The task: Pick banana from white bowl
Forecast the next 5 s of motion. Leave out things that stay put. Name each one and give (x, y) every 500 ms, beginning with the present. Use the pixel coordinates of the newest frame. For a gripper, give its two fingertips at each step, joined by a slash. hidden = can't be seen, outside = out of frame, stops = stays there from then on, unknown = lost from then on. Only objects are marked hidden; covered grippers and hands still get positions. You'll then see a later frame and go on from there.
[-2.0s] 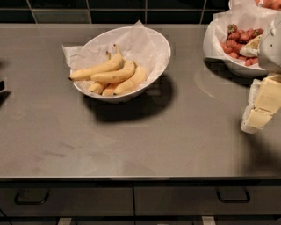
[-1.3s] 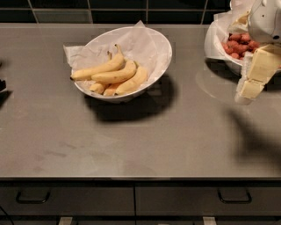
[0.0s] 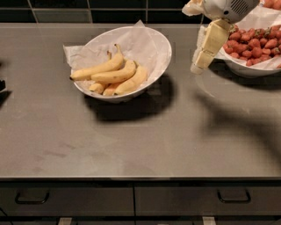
robot gripper: (196, 71)/(185, 11) (174, 63)/(165, 12) (153, 55)/(144, 13) (145, 56)/(137, 20) (129, 63)/(121, 29) (123, 68)/(116, 35) (118, 70)/(112, 42) (114, 72)/(109, 50) (109, 74)/(106, 58) (109, 79)/(104, 58) (109, 79)/(105, 63)

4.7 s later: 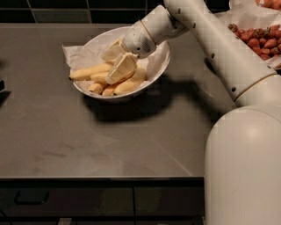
robot gripper: (109, 81)/(104, 58) (109, 78)/(106, 65) (109, 77)/(106, 67) (111, 80)/(105, 65) (112, 83)/(104, 64) (111, 82)/(104, 63) (110, 82)/(103, 63) (108, 81)/(102, 63) (107, 80)/(102, 66) (106, 80)/(103, 68) (106, 80)/(103, 68)

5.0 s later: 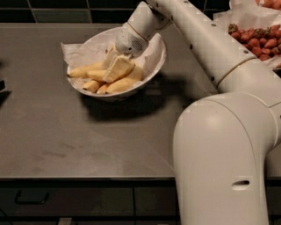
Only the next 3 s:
yellow banana: (111, 73) (110, 72) (116, 64) (126, 53) (137, 42) (148, 33) (160, 31)
robot gripper: (106, 80)/(103, 68) (106, 81)/(104, 68) (112, 74)/(112, 58) (121, 63)/(123, 42) (130, 52)/(131, 32) (139, 42)/(138, 26) (147, 39)/(146, 24)

